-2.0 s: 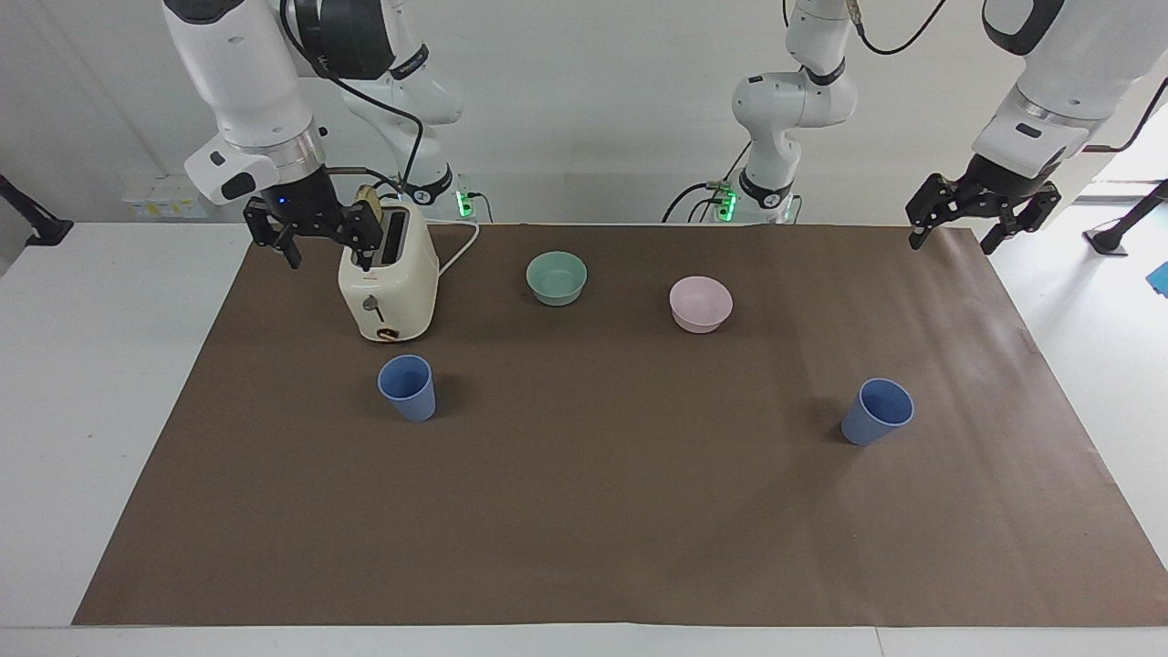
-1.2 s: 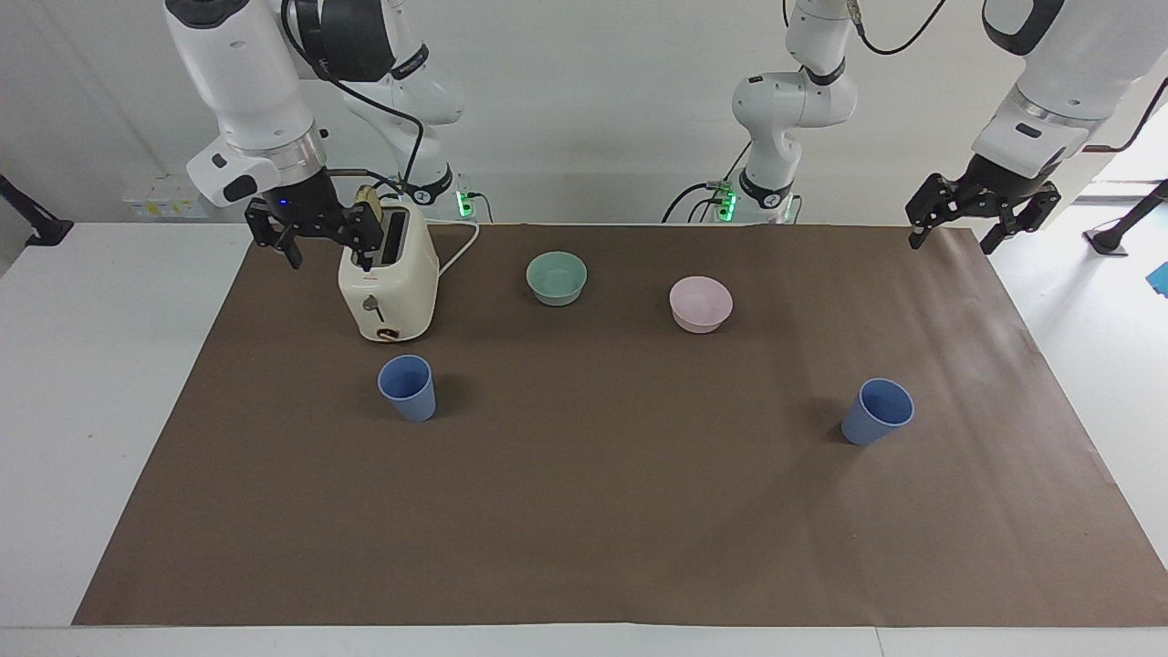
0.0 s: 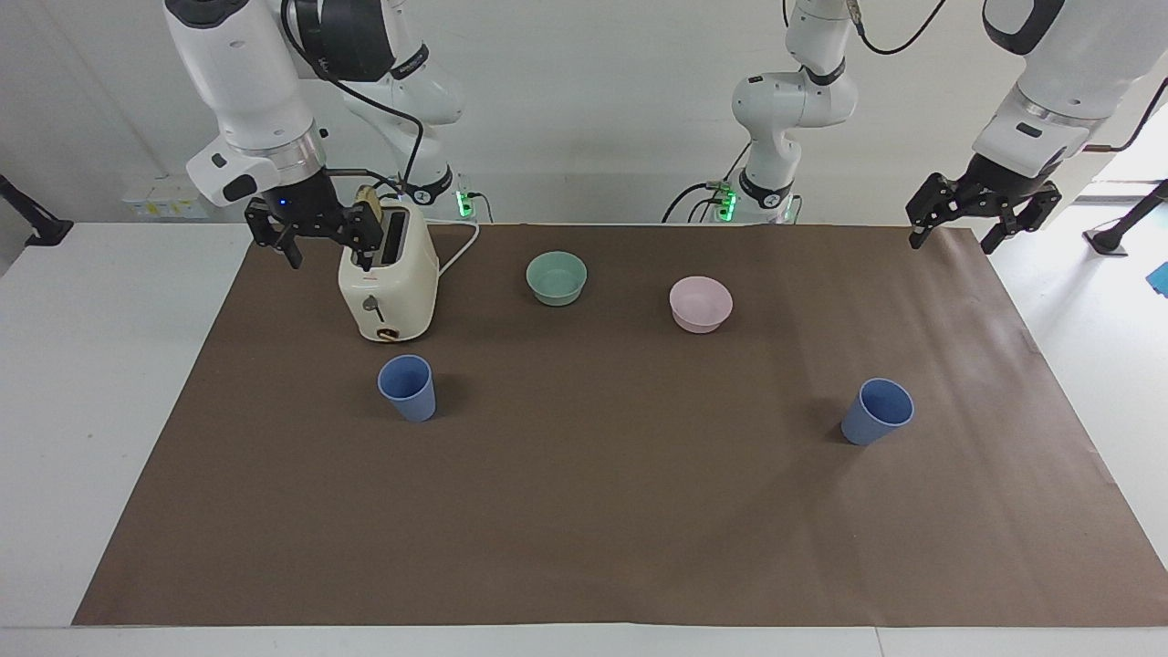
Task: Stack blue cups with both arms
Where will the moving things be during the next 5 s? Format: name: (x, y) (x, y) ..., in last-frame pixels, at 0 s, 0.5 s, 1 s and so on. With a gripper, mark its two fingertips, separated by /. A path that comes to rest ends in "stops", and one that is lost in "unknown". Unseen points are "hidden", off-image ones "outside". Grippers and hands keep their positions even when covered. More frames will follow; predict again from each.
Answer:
robot's left gripper: (919, 244)/(986, 248) (921, 244)/(988, 248) (923, 245)/(991, 248) (923, 246)/(990, 249) (923, 252)/(989, 256) (914, 285)/(978, 289) (905, 342)/(964, 345) (901, 384)/(956, 387) (894, 408)/(947, 410) (892, 416)/(928, 417) (900, 412)/(902, 412)

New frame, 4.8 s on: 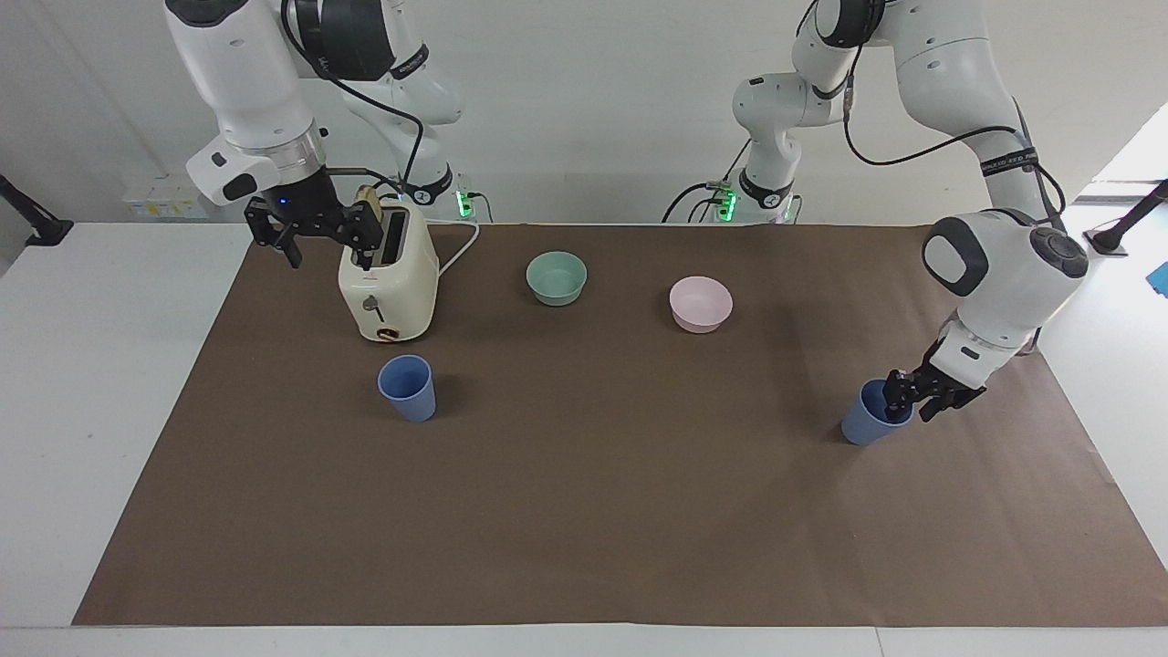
blue cup: (878, 411) (862, 406) (706, 389) (643, 378) stops
blue cup: (407, 387) (407, 387) (407, 387) (407, 387) (407, 387) (407, 387) (407, 387) (410, 384) (442, 361) (507, 336) (586, 330)
robot's left gripper: (902, 418)/(912, 418) (841, 404)/(843, 404) (695, 391)/(698, 391) (654, 379)/(670, 380) (681, 376)/(734, 378) (808, 331)/(868, 335) (913, 271)/(981, 276) (926, 270)/(995, 274) (916, 262)/(982, 267) stops
robot's right gripper: (300, 263)/(365, 266) (300, 263)/(365, 266) (300, 263)/(365, 266) (301, 282)/(364, 285) (319, 318)/(379, 320) (342, 370)/(397, 370) (367, 388)/(409, 387) (388, 388)/(390, 388) (393, 361)/(396, 361) (501, 322)/(503, 322) (600, 310)/(603, 310)

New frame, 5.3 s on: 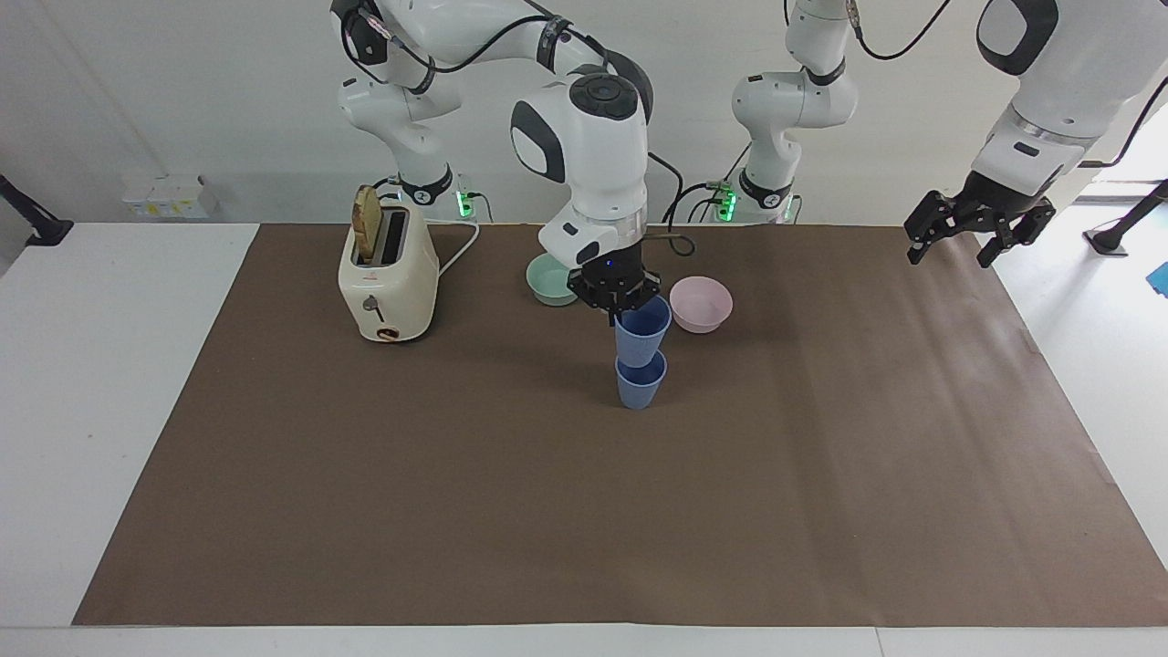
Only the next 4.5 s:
blue cup: (641, 330) (644, 344) (642, 347) (642, 356) (641, 367) stops
robot's right gripper: (613, 323)/(616, 323) (619, 338)/(621, 338) (616, 339)/(619, 340) (619, 348)/(621, 349) (596, 348)/(636, 350) (530, 320)/(588, 329) (395, 281)/(462, 287) (300, 247)/(371, 249) (296, 246)/(365, 247) (285, 253)/(355, 255)

